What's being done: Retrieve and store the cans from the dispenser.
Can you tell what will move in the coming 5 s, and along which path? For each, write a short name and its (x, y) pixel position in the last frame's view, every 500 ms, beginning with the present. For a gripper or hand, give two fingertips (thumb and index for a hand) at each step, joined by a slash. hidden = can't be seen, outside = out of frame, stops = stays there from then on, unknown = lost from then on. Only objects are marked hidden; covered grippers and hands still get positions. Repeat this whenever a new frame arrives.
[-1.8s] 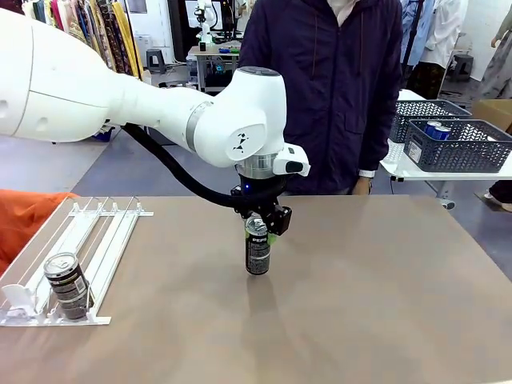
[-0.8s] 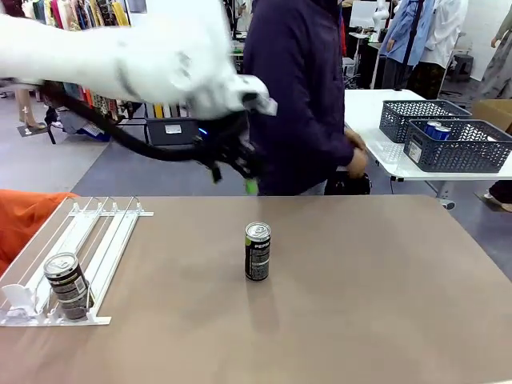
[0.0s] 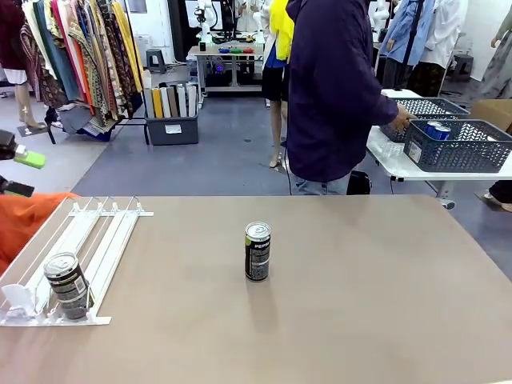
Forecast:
black Pepsi can: (258, 251) (258, 251) (258, 251) (258, 251) (258, 251) (258, 251) (258, 251) (258, 251) (277, 241) (311, 230) (351, 220)
black Pepsi can: (70, 286) (70, 286) (70, 286) (70, 286) (70, 286) (70, 286) (70, 286) (70, 286) (70, 286) (69, 278) (68, 264)
gray perforated plastic basket: (425, 119) (471, 64) (456, 134) (436, 175) (415, 216) (403, 241) stops
hand on the left: (411, 114)/(418, 118) (428, 79)/(446, 81) (388, 118)/(403, 130) (342, 148)/(350, 159) (297, 178)/(296, 188) (272, 193)/(267, 202) (280, 187)/(275, 194) (281, 194)/(266, 201) (289, 204)/(275, 220) (311, 197)/(304, 213) (340, 177)/(340, 187)
hand on the right: outside (417, 66)/(423, 62) (422, 105)/(430, 103) (395, 136)/(402, 138) (368, 166)/(374, 173) (352, 187)/(357, 196) (352, 191)/(357, 201) (351, 193)/(356, 203) (345, 195)/(349, 204) outside outside
robot's left gripper: (45, 165)/(34, 190) (45, 168)/(37, 195) (45, 167)/(36, 193) (66, 210)/(40, 223) (61, 238)/(18, 228) (63, 244)/(22, 235) (75, 274)/(33, 266) (89, 273)/(50, 266) (88, 278)/(48, 271) (85, 283)/(48, 276) (82, 283)/(55, 278)

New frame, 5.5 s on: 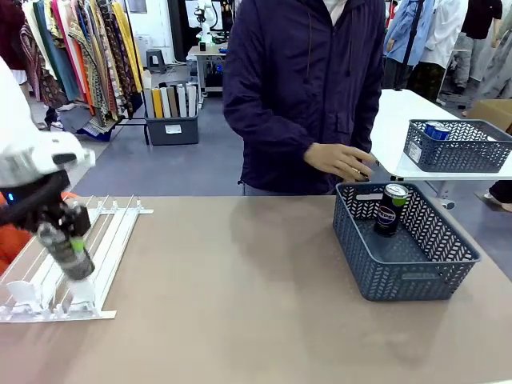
black Pepsi can: (66, 250) (57, 212) (59, 196) (151, 209) (254, 235) (259, 249) (259, 252) (259, 253) (259, 253) (328, 184) (362, 210)
hand on the left: (370, 158)/(376, 162) (290, 185)/(289, 193) (261, 196)/(256, 206) (265, 196)/(260, 207) outside (242, 197)/(238, 206) outside outside (274, 226)/(257, 235) (333, 158)/(328, 174) (372, 188)/(378, 202)
hand on the right: outside (353, 192)/(358, 202) (354, 192)/(359, 202) (355, 193)/(360, 203) (352, 195)/(356, 205) (344, 199)/(349, 208) outside outside (328, 194)/(333, 204) (337, 185)/(342, 195) (346, 186)/(352, 197)
robot's left gripper: (79, 250)/(51, 245) (71, 182)/(41, 176) (69, 190)/(41, 184) (137, 197)/(111, 192) (271, 236)/(249, 226) (271, 250)/(250, 238) (275, 250)/(249, 236) (272, 202)/(235, 187) (162, 150)/(124, 157) (63, 158)/(50, 191) (64, 168)/(54, 203)

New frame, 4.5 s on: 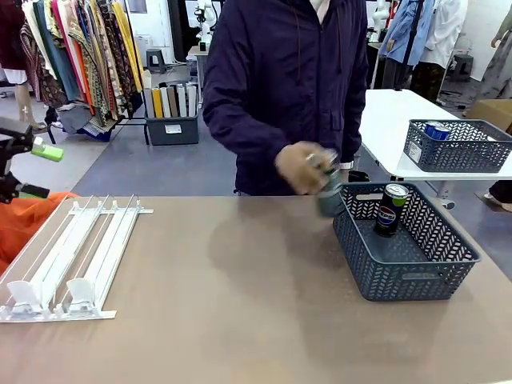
black Pepsi can: (390, 210) (390, 210) (390, 210) (390, 210) (390, 210) (390, 210) (390, 210) (379, 199) (393, 145) (401, 92) (402, 98)
black Pepsi can: (328, 184) (362, 210) (362, 210) (362, 210) (362, 210) (362, 210) (362, 210) (355, 201) (380, 150) (398, 95) (399, 99)
gray perforated plastic basket: (403, 241) (403, 241) (403, 241) (403, 241) (403, 241) (403, 241) (403, 241) (396, 229) (425, 161) (434, 93) (432, 97)
hand on the left: (333, 158)/(328, 174) (372, 188)/(378, 202) (327, 159)/(324, 170) (254, 194)/(249, 203) (263, 198)/(257, 207) (290, 197)/(285, 213) (329, 194)/(325, 221) (338, 186)/(342, 215) (381, 139)/(392, 155) (414, 86)/(425, 93) (402, 101)/(406, 108)
hand on the right: (337, 185)/(342, 195) (346, 186)/(352, 197) (354, 194)/(358, 203) (355, 196)/(360, 206) (359, 193)/(364, 202) (375, 191)/(382, 201) (399, 191)/(410, 201) (391, 176)/(403, 186) (387, 122)/(401, 124) (385, 75)/(396, 73) (379, 89)/(386, 84)
robot's left gripper: (63, 158)/(50, 191) (64, 168)/(54, 203) stops

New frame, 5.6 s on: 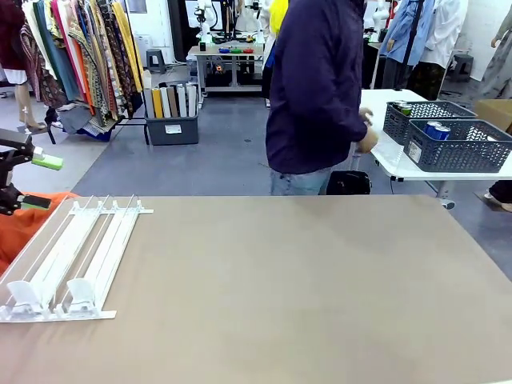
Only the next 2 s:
hand on the left: (375, 138)/(370, 149) (270, 203)/(264, 213) (205, 203)/(200, 213) outside outside
hand on the right: (370, 123)/(373, 114) (329, 190)/(334, 194) (305, 194)/(311, 203) (313, 198)/(319, 207) (317, 196)/(322, 205)

